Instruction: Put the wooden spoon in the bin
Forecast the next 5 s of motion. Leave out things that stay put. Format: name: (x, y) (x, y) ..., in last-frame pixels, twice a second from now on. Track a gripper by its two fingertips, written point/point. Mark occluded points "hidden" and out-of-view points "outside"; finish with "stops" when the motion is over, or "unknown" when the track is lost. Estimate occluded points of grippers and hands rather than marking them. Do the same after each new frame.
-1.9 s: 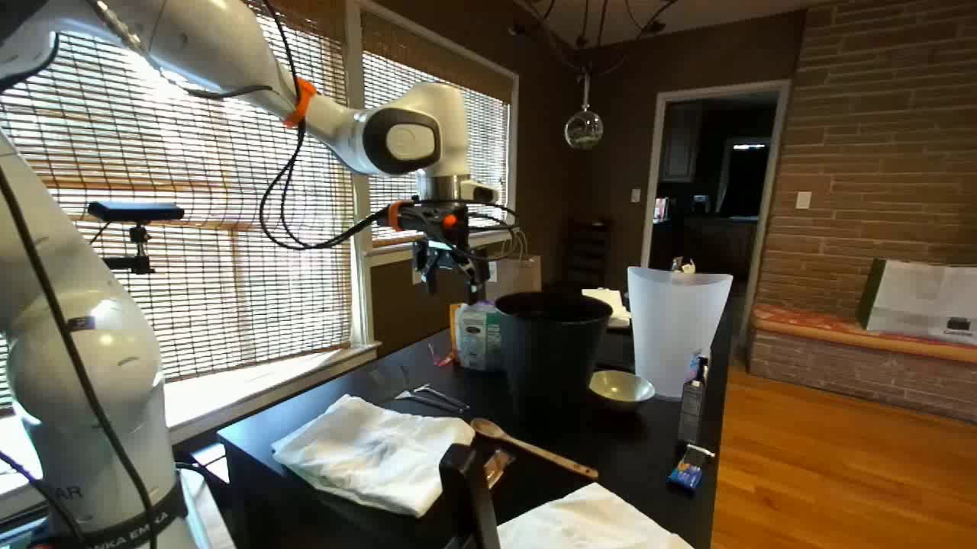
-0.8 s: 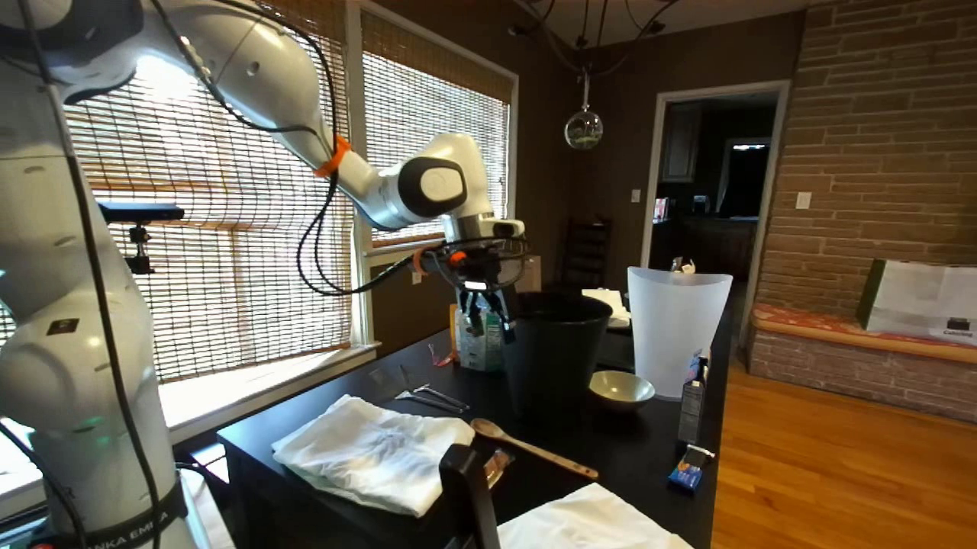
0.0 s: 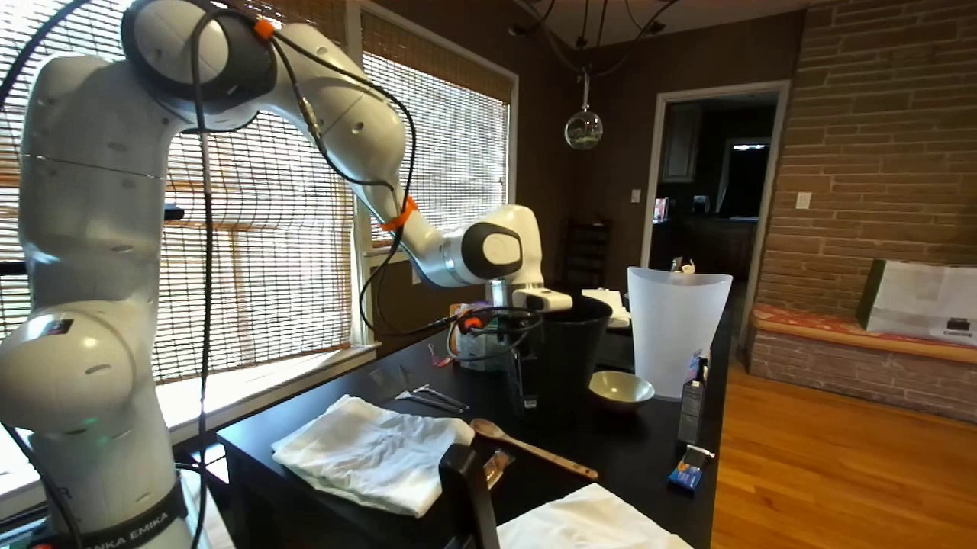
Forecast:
wooden spoon: (528, 445) (528, 445) (528, 445) (528, 445) (528, 445) (528, 445) (528, 445) (524, 455) (522, 457) (544, 450) (552, 416)
gripper: (533, 421)/(527, 407) (534, 426)/(531, 412) (530, 450)/(533, 429) (543, 460)/(549, 434) (553, 467)/(557, 439) (561, 472)/(563, 444) (567, 477)/(567, 453) (572, 474)/(572, 464) (572, 473)/(573, 465) (595, 467)/(597, 459) (608, 437)/(611, 430)

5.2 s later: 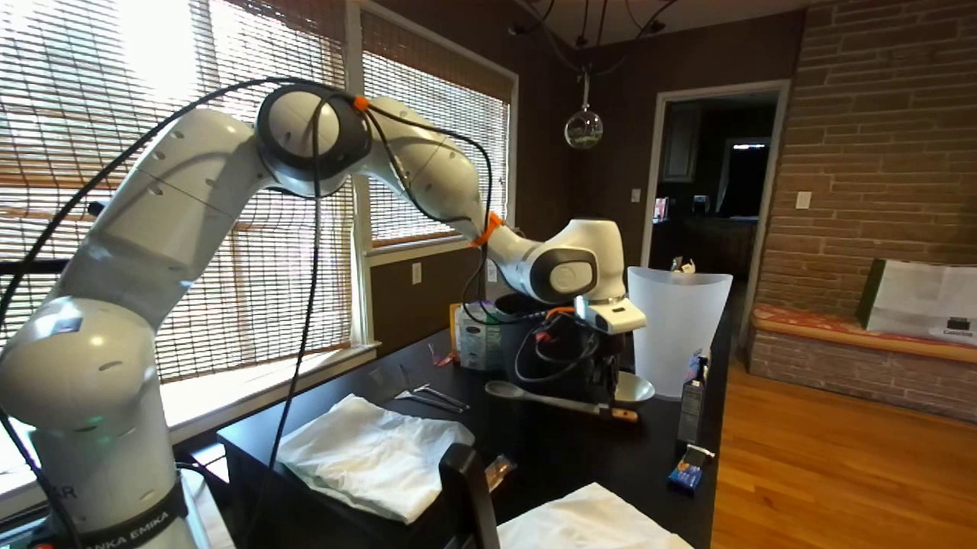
wooden spoon: (556, 401) (549, 354) (548, 312) (559, 289) (570, 294) (577, 307) (580, 318) (580, 320) (577, 320) stops
gripper: (608, 417)/(611, 411) (599, 369)/(602, 364) (595, 325)/(598, 321) (603, 295)/(606, 290) (616, 290)/(617, 284) (618, 294)/(617, 288) (618, 299)/(616, 294) (618, 304)/(616, 299) (613, 303)/(611, 298) stops

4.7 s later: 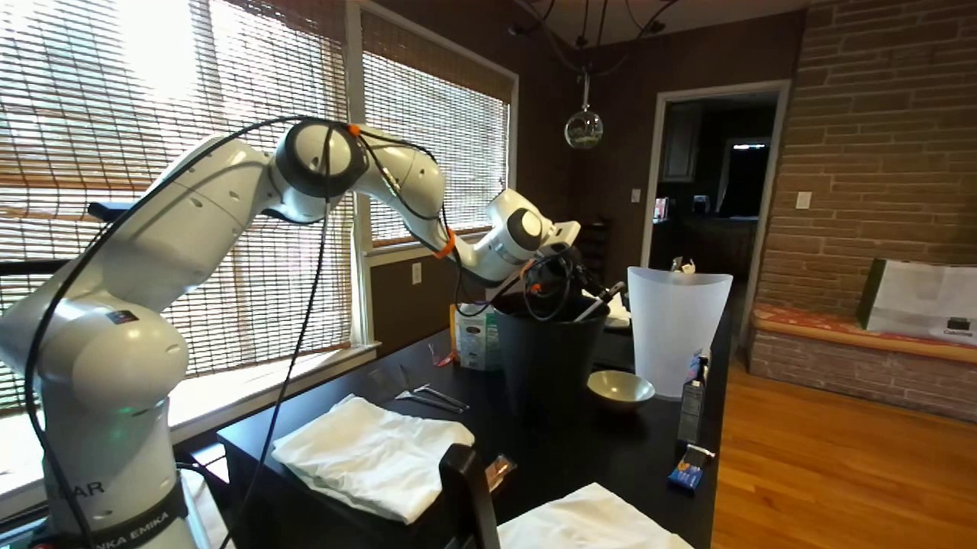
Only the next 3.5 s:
wooden spoon: (574, 322) (571, 327) (563, 347) hidden hidden hidden hidden hidden
gripper: (609, 298)/(606, 294) (604, 306)/(601, 302) (603, 309)/(597, 301) (602, 307)/(592, 294) (601, 294)/(590, 283) (597, 286)/(584, 281) (591, 293)/(579, 290) (589, 290)/(578, 286)

